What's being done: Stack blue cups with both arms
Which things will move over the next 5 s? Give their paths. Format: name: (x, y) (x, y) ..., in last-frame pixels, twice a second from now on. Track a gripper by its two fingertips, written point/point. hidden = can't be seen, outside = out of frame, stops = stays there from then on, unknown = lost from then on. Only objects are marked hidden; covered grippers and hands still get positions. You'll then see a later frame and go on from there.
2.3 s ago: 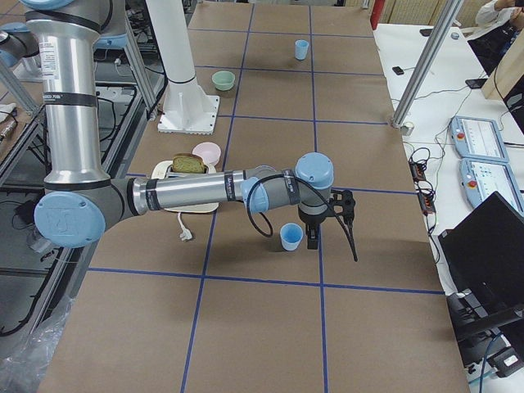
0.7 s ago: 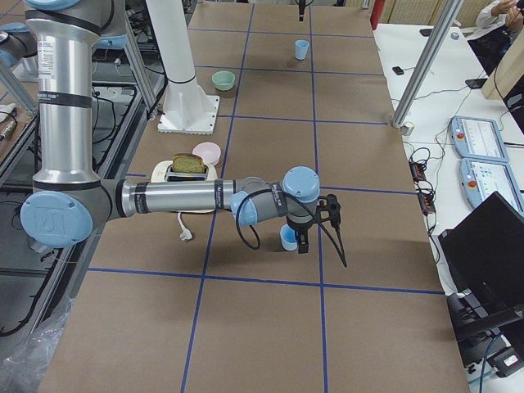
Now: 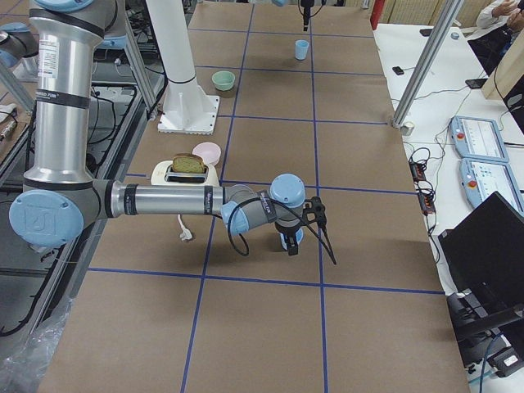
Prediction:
light blue cup: (301, 50) (301, 50) (301, 50) (301, 50) (302, 50) (301, 49) (302, 49) (305, 53) (294, 74) (285, 92) (282, 98)
robot's left gripper: (305, 25)/(305, 32) (307, 30)/(306, 36) (306, 35)/(306, 41) (304, 39)/(304, 45) (303, 43)/(303, 45) (302, 44)/(302, 44) (303, 41)/(303, 41) (301, 55)/(302, 55) (289, 76)/(289, 76) (282, 86)/(282, 86) (279, 92)/(279, 93)
robot's right gripper: (285, 224)/(291, 250) (289, 224)/(296, 248) (289, 224)/(296, 248) (289, 224)/(296, 248) (289, 224)/(296, 249) (290, 224)/(297, 248) (291, 227)/(299, 251) (296, 230)/(304, 254) (293, 229)/(300, 251) (291, 232)/(298, 250) (294, 237)/(297, 245)

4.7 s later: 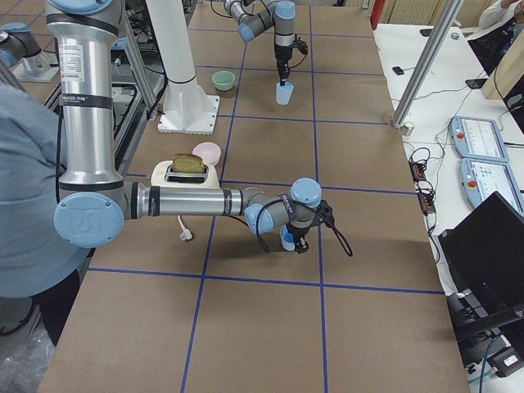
light blue cup: (291, 237) (292, 235) (294, 231) (301, 218) (308, 196) (312, 169) (309, 137) (303, 116) (296, 104) (288, 97) (279, 90)
light blue cup: (284, 93) (281, 99) (280, 104) (279, 105) (278, 107) (277, 108) hidden (277, 108) stops
robot's left gripper: (281, 88)/(281, 88) (278, 94)/(278, 94) (277, 98)/(277, 98) (277, 98)/(277, 98) (276, 97)/(277, 100) (277, 94)/(279, 98) (282, 72)/(283, 81) (289, 55)/(288, 64) (293, 48)/(291, 56) stops
robot's right gripper: (291, 233)/(298, 249) (295, 239)/(296, 242) (298, 238)/(298, 239) (307, 225)/(307, 225) (315, 199)/(316, 199) (319, 166)/(319, 166) (313, 137)/(313, 138) (306, 117)/(306, 117) (297, 100)/(297, 100) (287, 91)/(288, 91) (281, 92)/(281, 92)

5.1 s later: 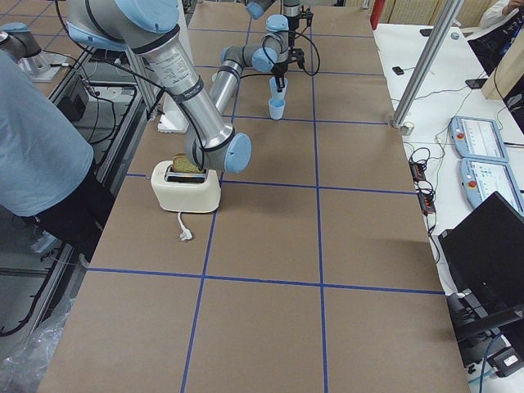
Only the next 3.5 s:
light blue cup: (278, 88) (277, 95) (277, 101) (277, 105) hidden hidden hidden (277, 105)
robot's left gripper: (292, 48)/(290, 56) (292, 48)/(290, 56) (292, 48)/(290, 56) (293, 47)/(291, 56) (299, 34)/(296, 42) (306, 14)/(301, 22) outside/(303, 5) outside
robot's right gripper: (280, 92)/(280, 93) (279, 95)/(279, 95) (278, 95)/(279, 96) (281, 89)/(284, 100) (309, 107)/(313, 122) (325, 146)/(331, 163) (316, 197)/(319, 220) (301, 243)/(301, 271)

